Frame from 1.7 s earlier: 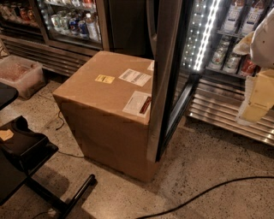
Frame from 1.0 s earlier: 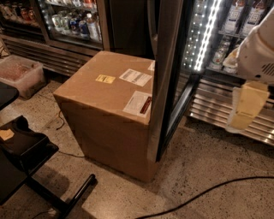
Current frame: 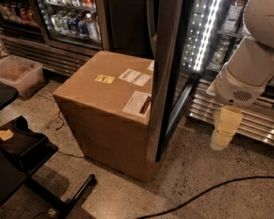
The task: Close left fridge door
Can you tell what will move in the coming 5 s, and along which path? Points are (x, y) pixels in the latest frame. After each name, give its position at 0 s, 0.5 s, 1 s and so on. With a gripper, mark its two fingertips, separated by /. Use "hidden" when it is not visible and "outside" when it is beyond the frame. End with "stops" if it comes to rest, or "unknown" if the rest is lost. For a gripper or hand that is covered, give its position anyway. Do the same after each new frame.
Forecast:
robot gripper: (218, 148)/(208, 92) (220, 164)/(207, 103) (222, 180)/(206, 113) (216, 192)/(197, 122) (200, 198)/(178, 126) (187, 201)/(164, 128) (175, 196)/(154, 123) (158, 196)/(138, 123) (147, 180)/(129, 111) (137, 164)/(120, 98) (138, 162)/(123, 97)

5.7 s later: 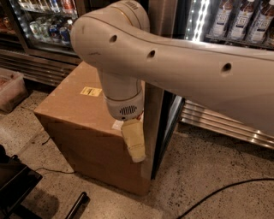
steel-framed glass fridge door: (164, 76) (183, 77) (187, 77) (182, 78) (172, 80) (179, 78) (180, 77) (175, 78) (172, 79) (187, 73) (190, 81)
robot gripper: (139, 160)/(126, 95) (139, 160)/(126, 95) (139, 160)/(126, 95) (139, 160)/(126, 95) (137, 160)/(125, 96) (119, 158)/(109, 102) (113, 158)/(104, 104) (119, 159)/(112, 103) (131, 163)/(129, 106) (132, 160)/(132, 104) (132, 160)/(132, 104)

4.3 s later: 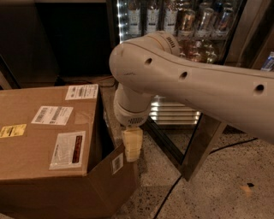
steel-framed glass fridge door: (187, 71) (189, 79) (148, 77) (125, 76) (117, 76) (115, 77) (115, 77) (115, 76) (114, 75) (113, 73) (111, 72)
robot gripper: (132, 160)/(132, 104) (132, 160)/(132, 104) (132, 160)/(131, 104) (132, 160)/(131, 104) (131, 160)/(131, 104) (132, 160)/(132, 104) (131, 160)/(131, 104) (130, 158)/(130, 102) (129, 152)/(130, 98) (127, 146)/(129, 92) (126, 141)/(128, 87)

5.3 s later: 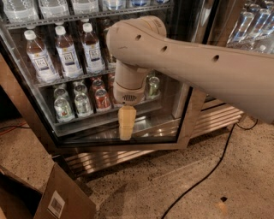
steel-framed glass fridge door: (110, 71) (110, 71) (110, 70) (109, 69) (106, 68) stops
robot gripper: (125, 138)/(128, 84) (125, 136)/(128, 82) (127, 133)/(129, 80) (129, 127)/(130, 75) (128, 118)/(130, 67) (129, 118)/(130, 67) (131, 117)/(131, 66) (131, 114)/(132, 64) (132, 112)/(133, 62) stops

